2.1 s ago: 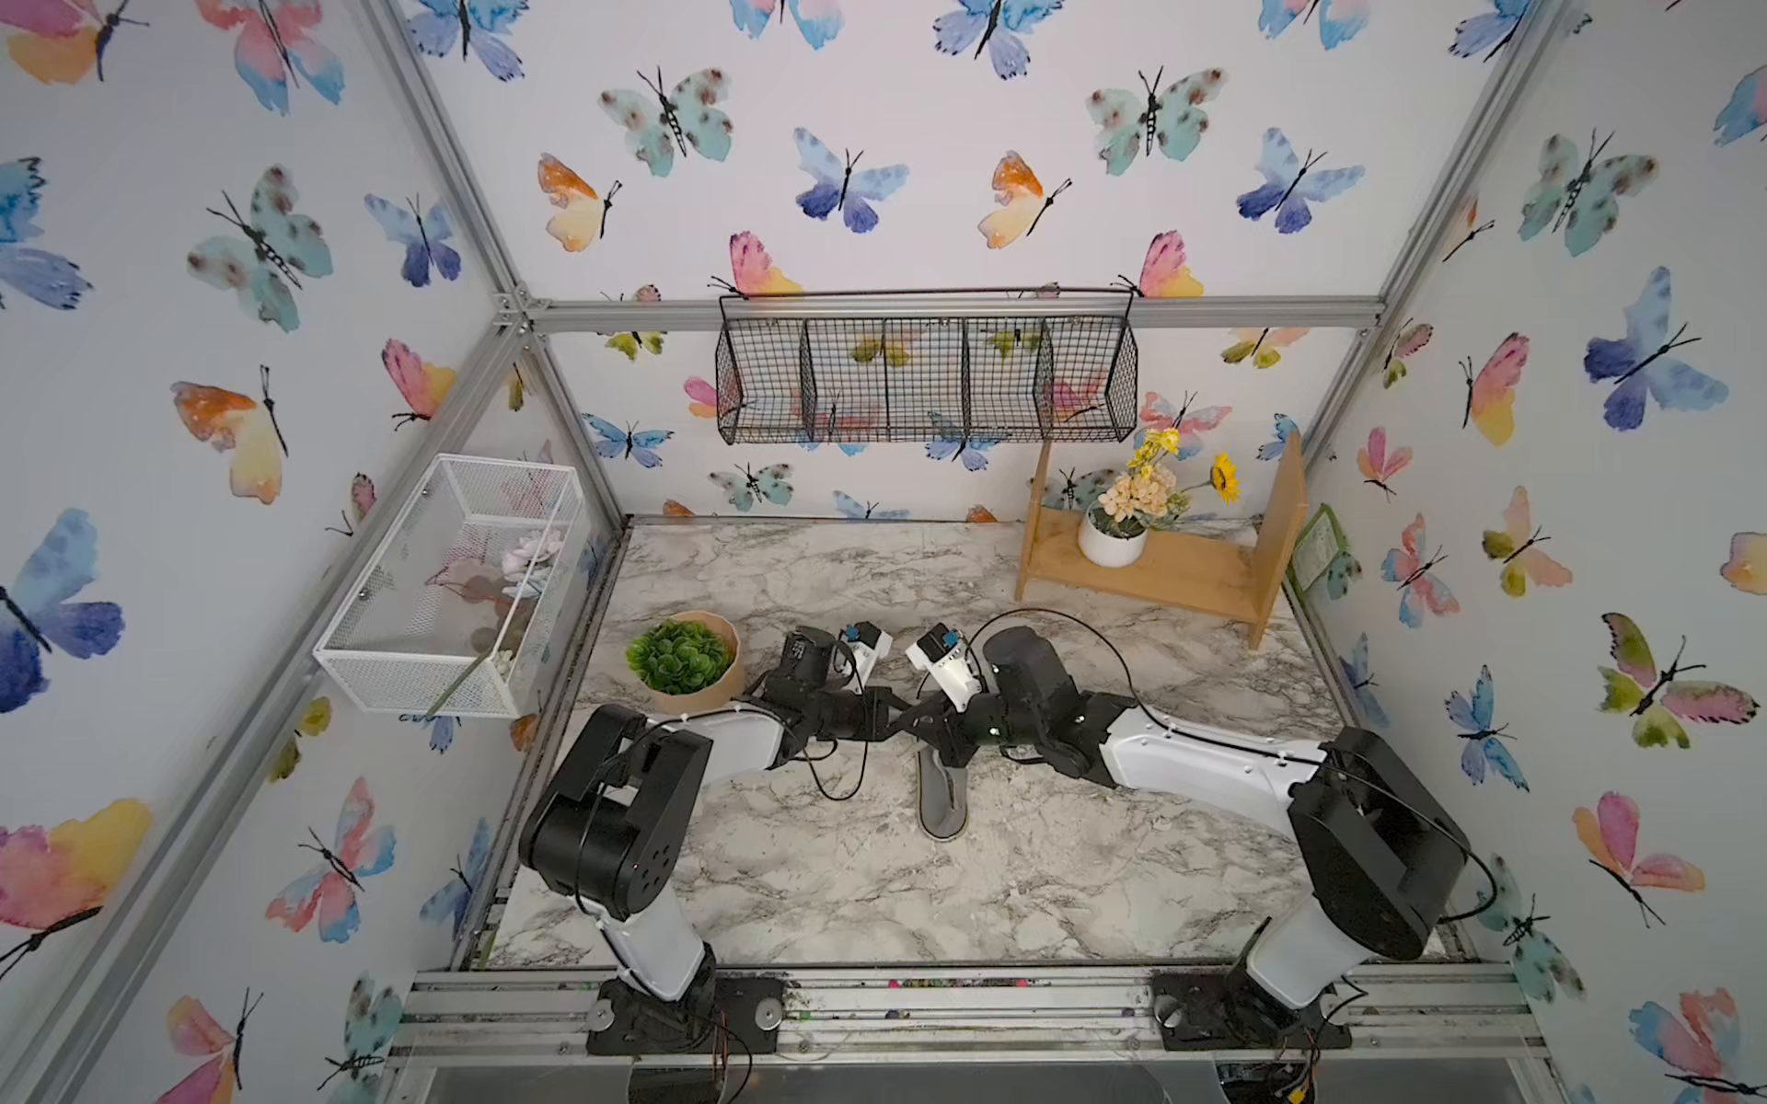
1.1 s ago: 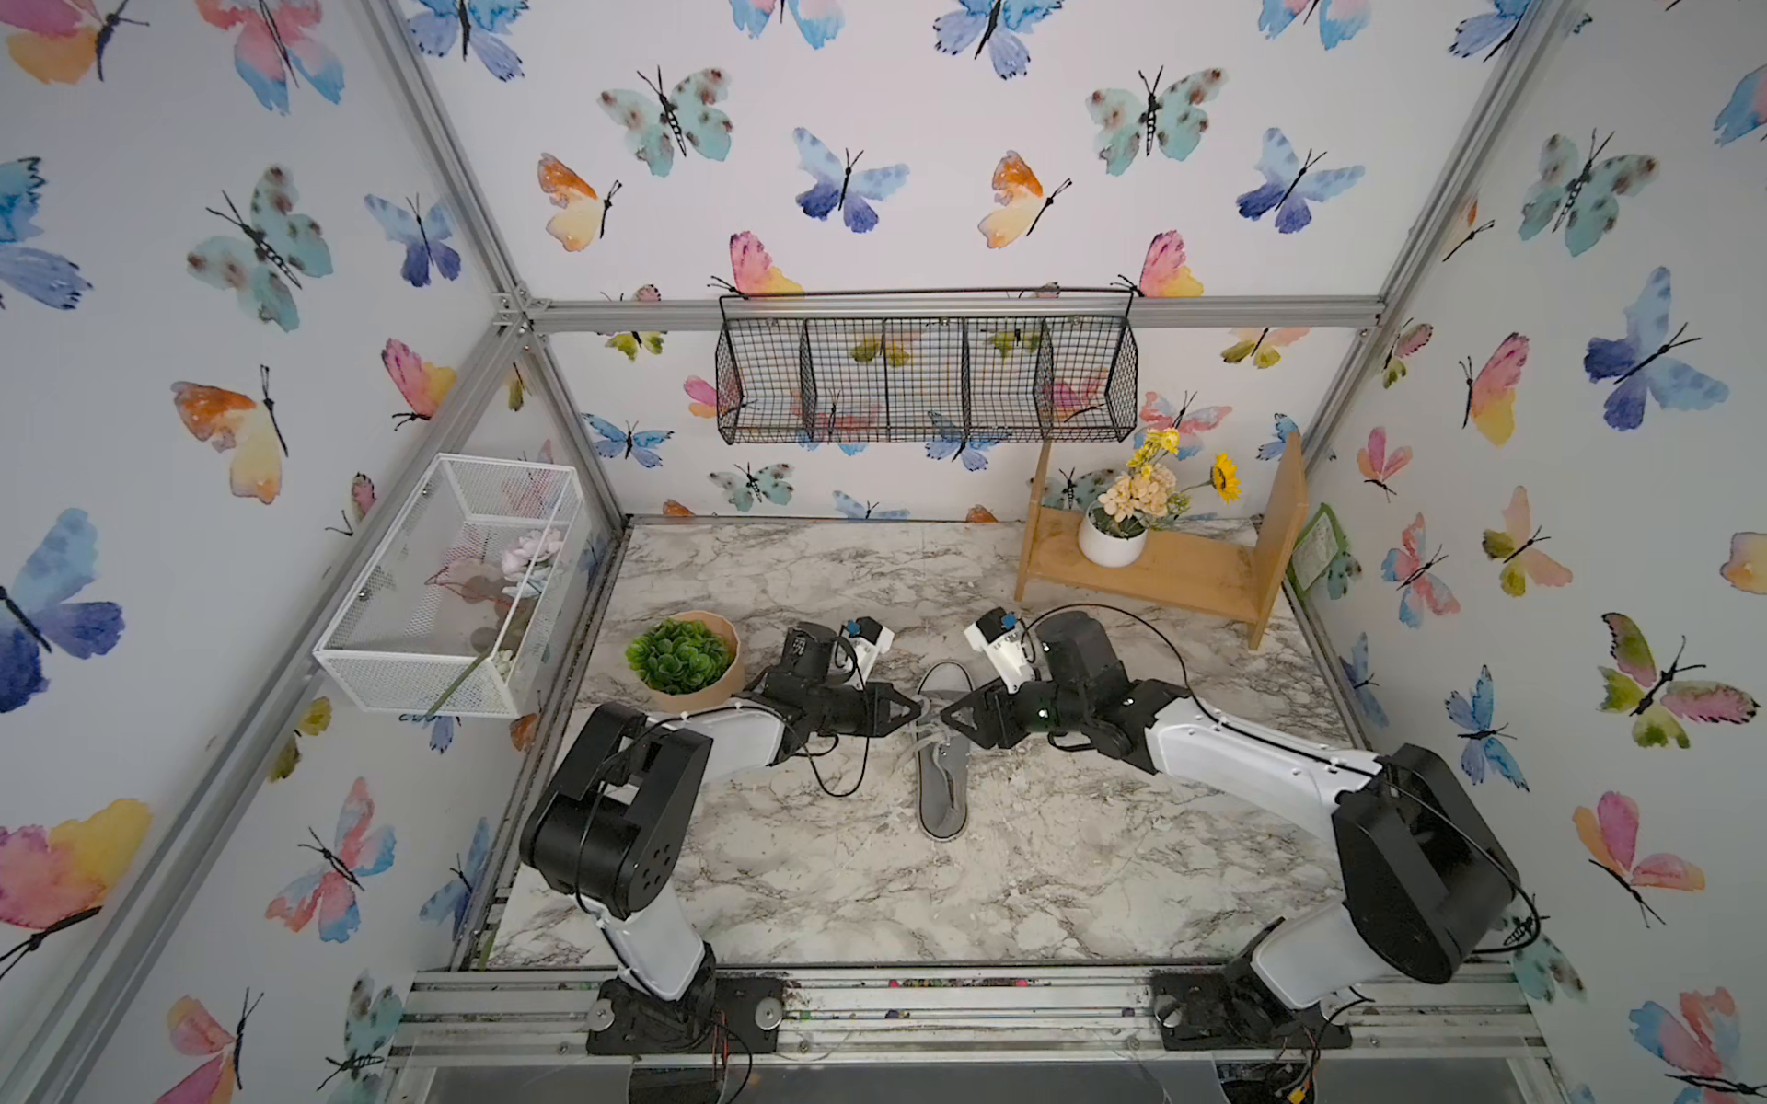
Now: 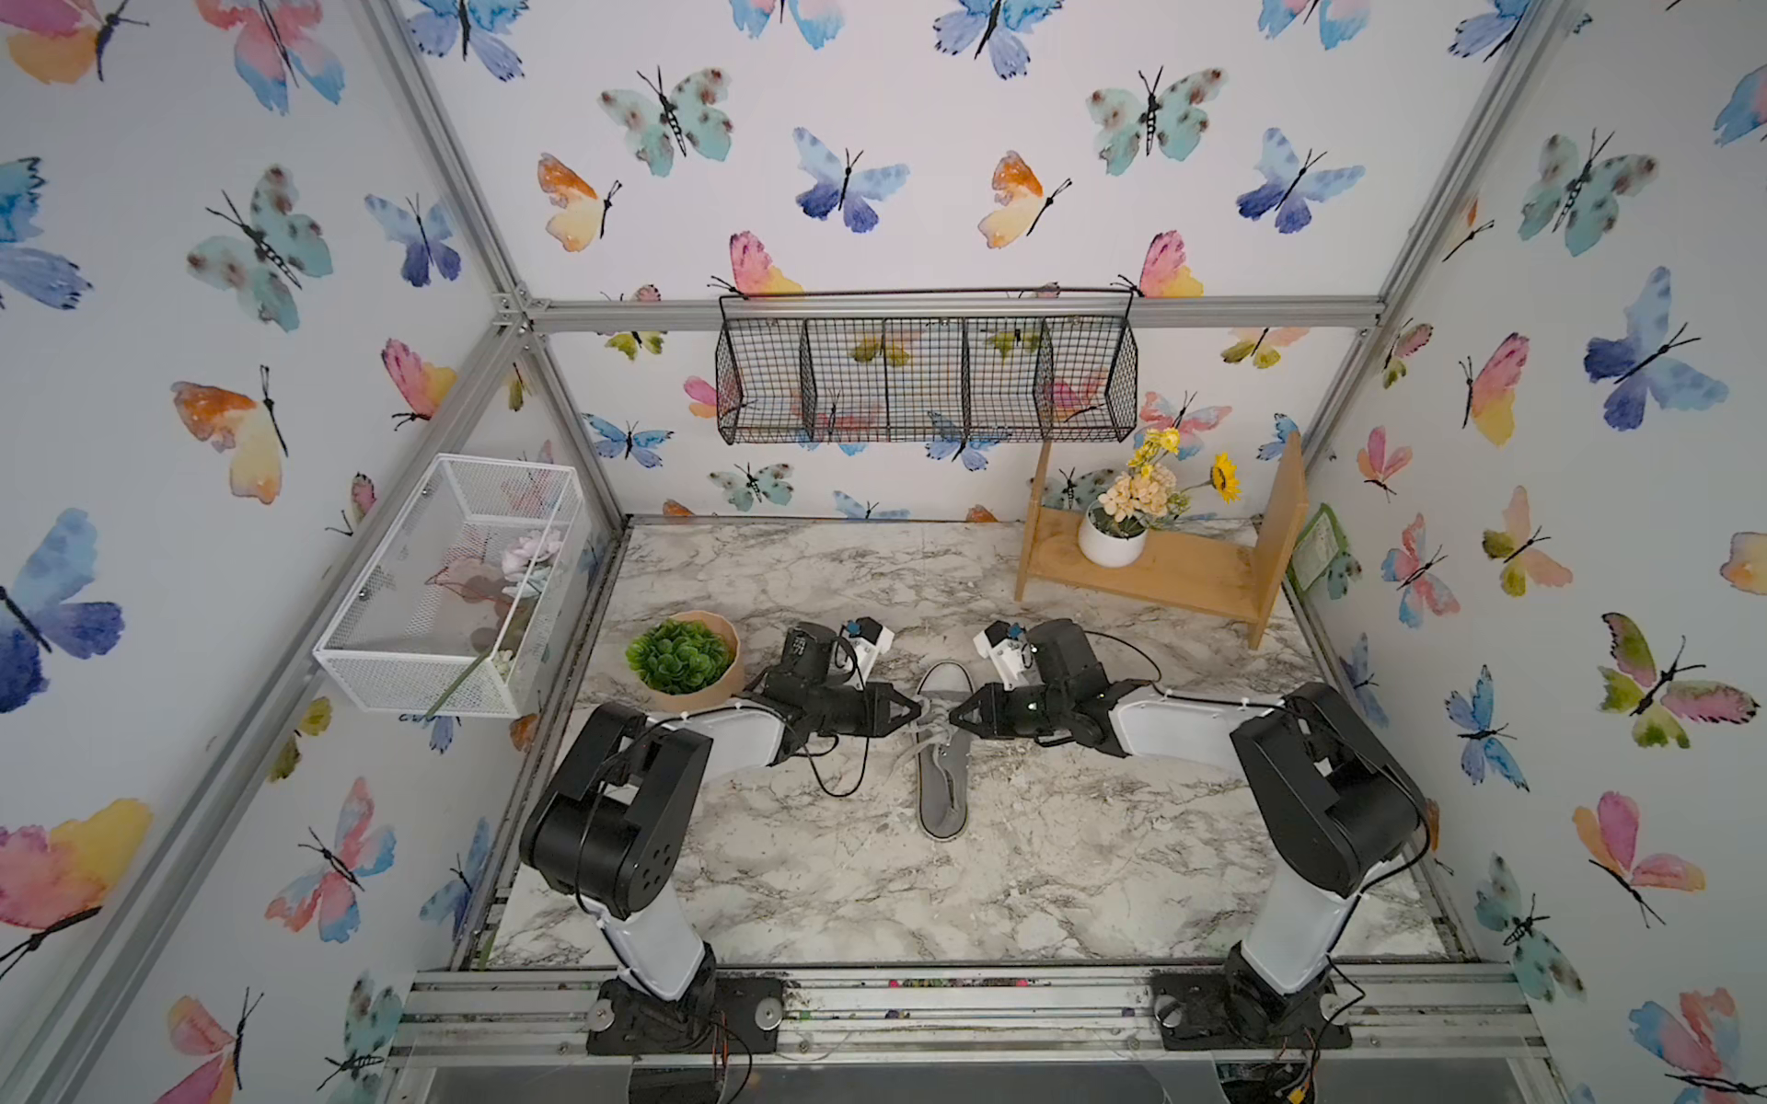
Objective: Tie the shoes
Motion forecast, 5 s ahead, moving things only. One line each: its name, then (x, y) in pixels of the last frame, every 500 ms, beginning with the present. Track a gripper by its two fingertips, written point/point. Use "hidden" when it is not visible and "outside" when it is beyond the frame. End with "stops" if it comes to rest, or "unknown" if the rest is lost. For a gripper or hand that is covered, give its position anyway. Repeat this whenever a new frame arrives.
left gripper: (922, 712)/(922, 707) (915, 721)/(915, 716) (909, 725)/(909, 720) (906, 726)/(906, 720) (904, 724)/(904, 718) (918, 695)/(918, 684) (933, 684)/(933, 676) (896, 715)/(896, 707) (912, 749)/(912, 744) stops
right gripper: (950, 720)/(950, 715) (966, 720)/(966, 715) (986, 725)/(986, 720) (995, 727)/(995, 720) (1002, 728)/(1002, 719) (998, 717)/(998, 703) (969, 704)/(972, 696) (955, 715)/(955, 710) stops

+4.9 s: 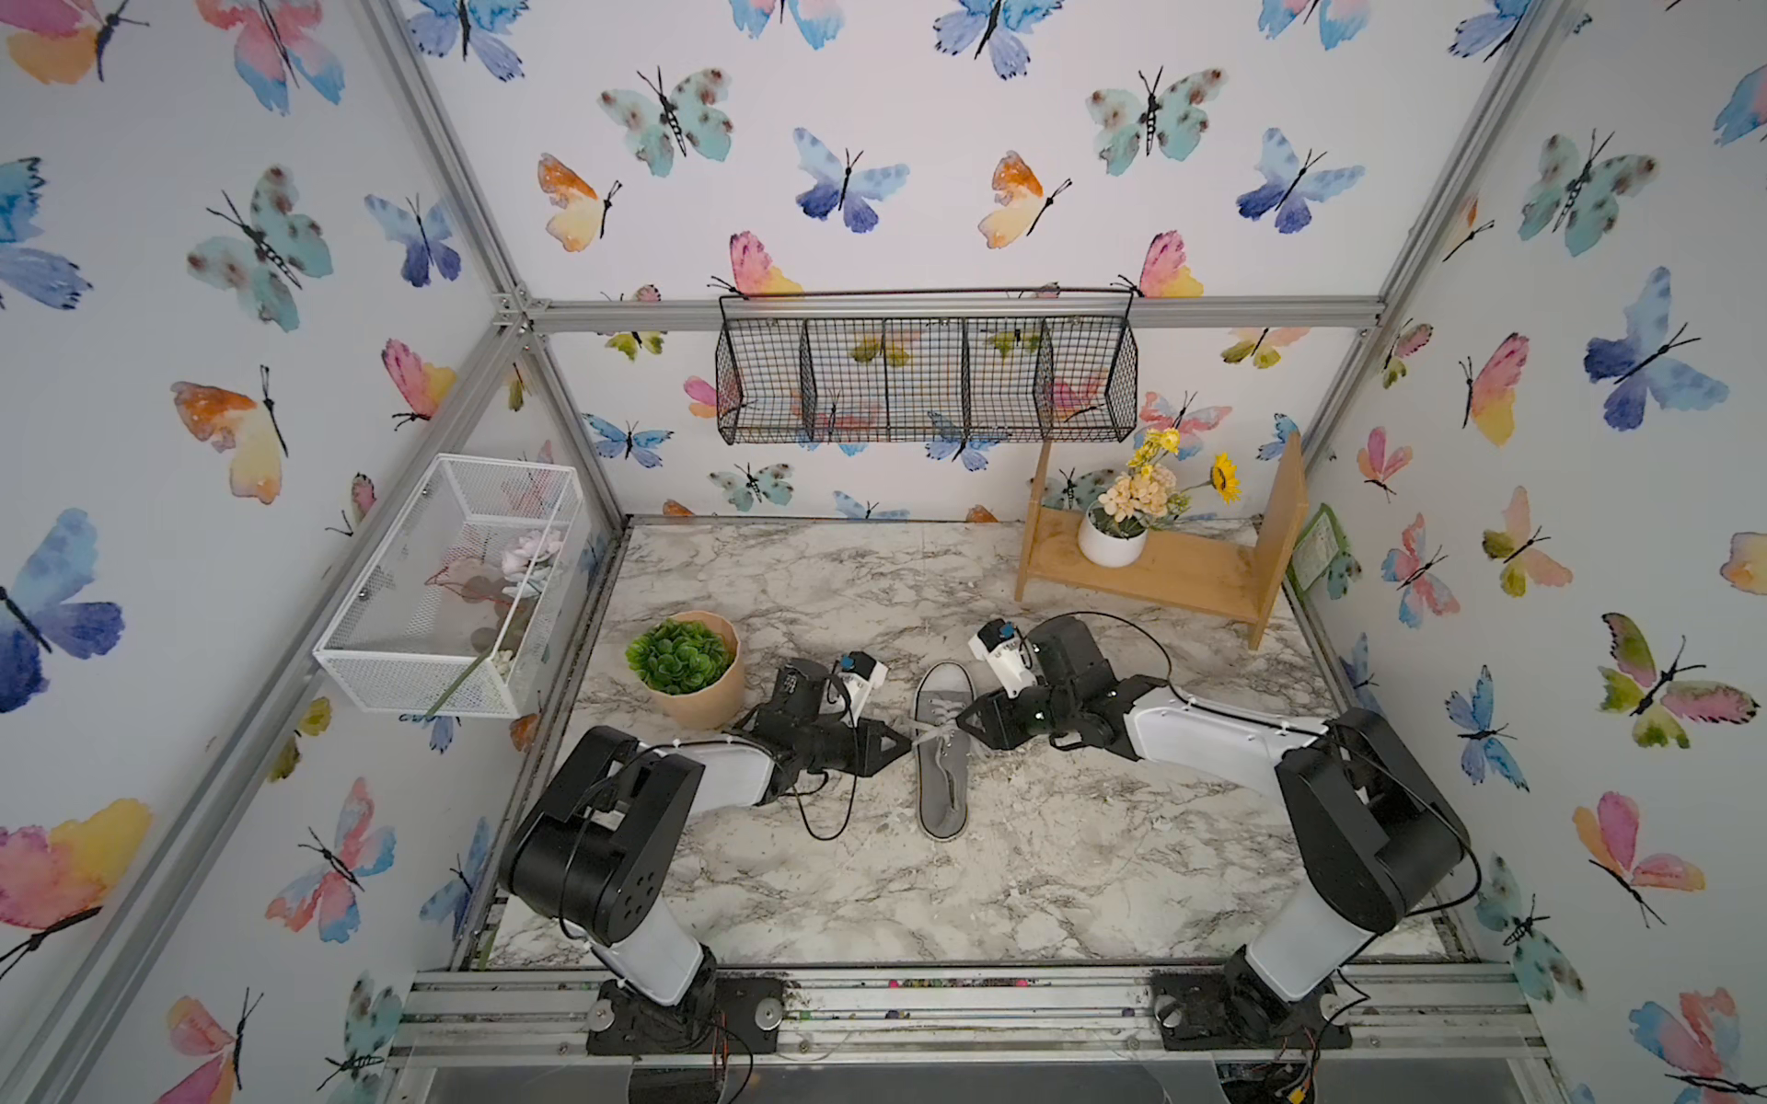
left gripper: (911, 745)/(911, 740) (908, 751)/(908, 745) (908, 748)/(908, 742) (901, 752)/(901, 746) (883, 762)/(883, 756) (873, 781)/(873, 772) (887, 771)/(887, 763) (901, 741)/(901, 733) (913, 732)/(913, 725) (926, 734)/(926, 728) (922, 742)/(922, 737)

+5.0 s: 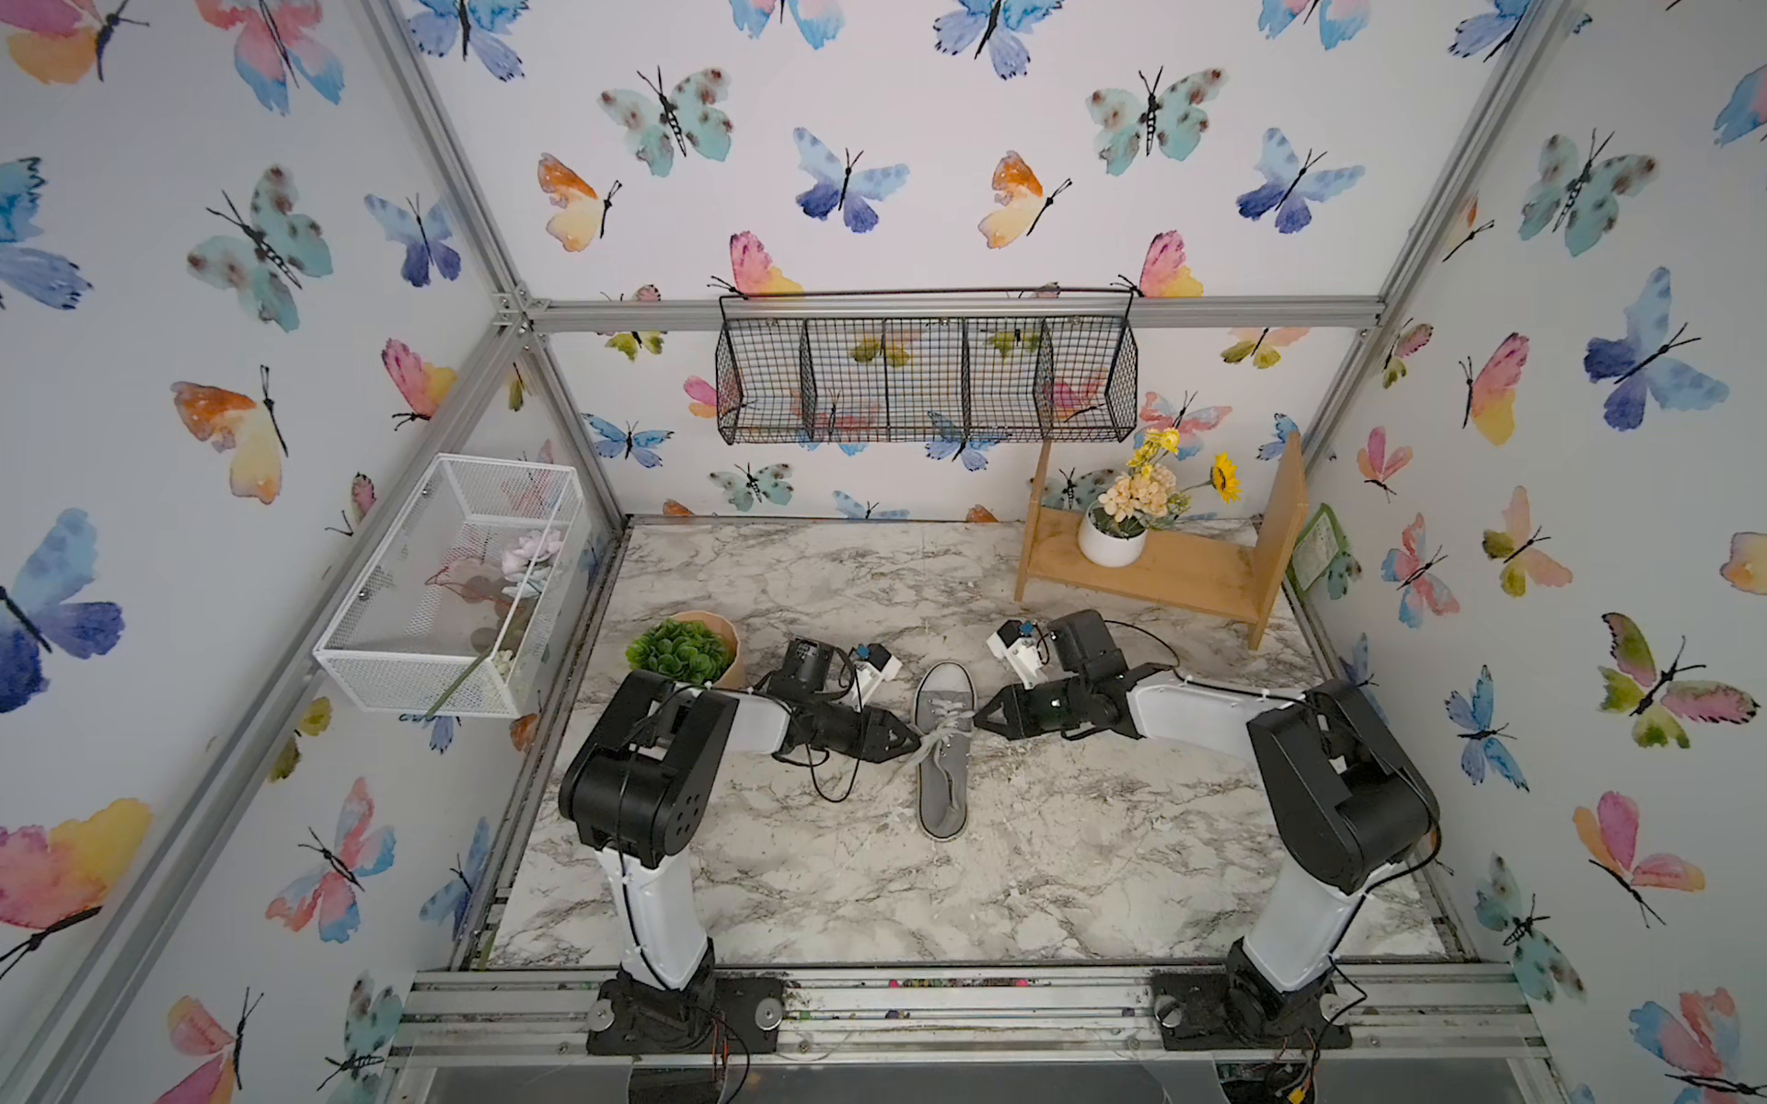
left gripper: (922, 742)/(922, 737) (906, 729)/(906, 723) (889, 726)/(889, 720) (883, 729)/(883, 723) (880, 729)/(880, 723) (877, 740)/(878, 724) (861, 737)/(875, 701) (773, 709)/(759, 660) (710, 707)/(607, 751) (738, 686)/(636, 711) (750, 672)/(646, 693)
right gripper: (972, 726)/(972, 720) (983, 715)/(983, 709) (999, 715)/(999, 709) (1005, 720)/(1005, 715) (1011, 721)/(1011, 715) (1022, 728)/(1021, 711) (1030, 720)/(1013, 690) (1071, 718)/(1071, 671) (1121, 696)/(1231, 690) (1142, 685)/(1250, 694) (1147, 673)/(1254, 689)

